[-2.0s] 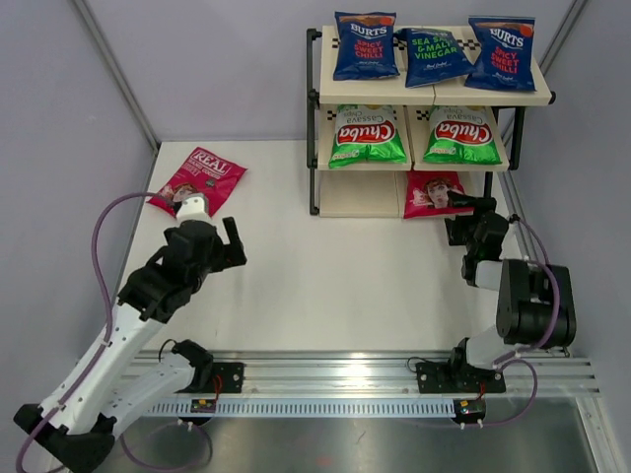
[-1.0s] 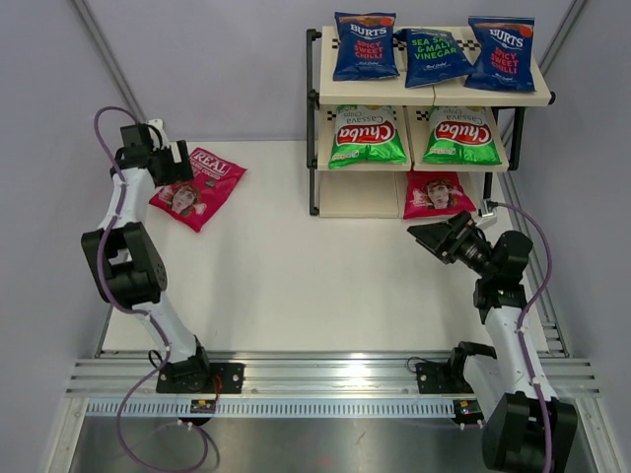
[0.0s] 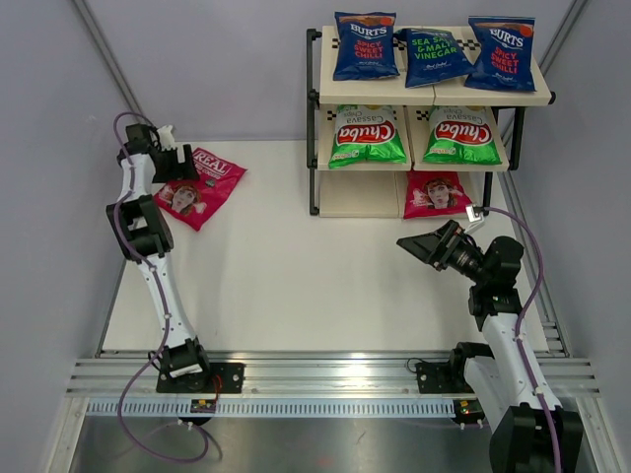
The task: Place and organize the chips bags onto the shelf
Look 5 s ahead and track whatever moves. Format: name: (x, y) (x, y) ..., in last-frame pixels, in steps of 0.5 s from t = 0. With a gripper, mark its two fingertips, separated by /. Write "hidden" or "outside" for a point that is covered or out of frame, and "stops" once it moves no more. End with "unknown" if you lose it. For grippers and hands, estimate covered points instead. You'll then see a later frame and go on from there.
pink REAL chips bag: (199, 187) (196, 187) (197, 182) (197, 177) (201, 192) (215, 211) (206, 226) (208, 233) (240, 241) (306, 262) (336, 241)
robot's left gripper: (173, 181)/(198, 178) (188, 181)/(197, 180) (189, 173)/(190, 173) (186, 171)/(186, 170) (182, 194)/(182, 194) (204, 220)/(204, 220) (197, 234)/(196, 233) (194, 237)/(192, 235) (187, 239)/(181, 223) (189, 231)/(217, 219) (184, 250)/(217, 244)
robot's right gripper: (399, 241)/(407, 246) (399, 240)/(408, 245) (400, 239)/(410, 243) (392, 242)/(401, 244) (295, 284)/(307, 276) (243, 272)/(259, 256) (221, 273)/(236, 253) (223, 264)/(228, 257) (252, 274)/(256, 268) (313, 291)/(317, 288) (359, 256)/(364, 259)

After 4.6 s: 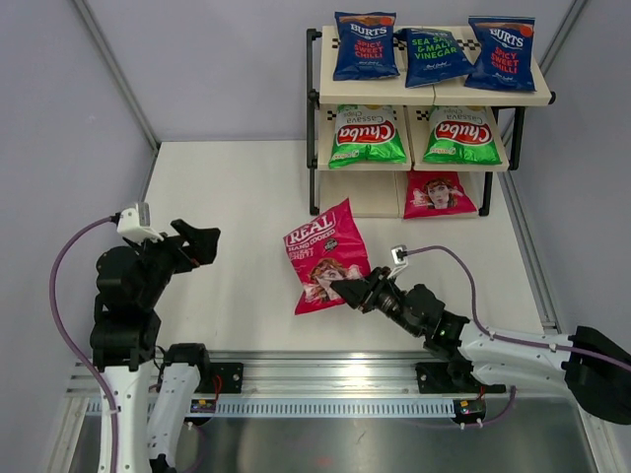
pink REAL chips bag: (327, 258) (340, 234) (352, 209) (360, 195) (359, 197) (363, 194) (360, 185) stops
robot's left gripper: (185, 235)/(217, 228) (182, 250)/(216, 244) (186, 249)/(220, 246) (189, 249)/(223, 248) stops
robot's right gripper: (333, 283)/(338, 282) (366, 249)/(370, 252) (363, 219)/(367, 223) (359, 213)/(361, 218) (361, 211)/(364, 221) (365, 211)/(367, 217) (360, 196)/(362, 202) (359, 194)/(363, 205) (365, 209)/(369, 220) (367, 207)/(368, 211) (367, 198)/(369, 204)

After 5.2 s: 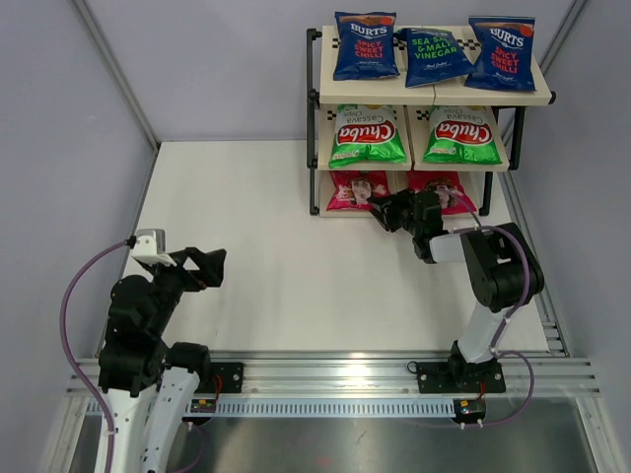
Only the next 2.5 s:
robot's left gripper: (188, 250)/(223, 249) (179, 256)/(214, 248) (176, 254)/(212, 246) (172, 256)/(210, 249) (160, 258)/(200, 255) (158, 262)/(200, 262)
robot's right gripper: (370, 199)/(372, 209) (383, 200)/(396, 221) (420, 214)/(451, 227) (459, 238)/(498, 245) (467, 255)/(509, 260) (467, 257)/(509, 262)

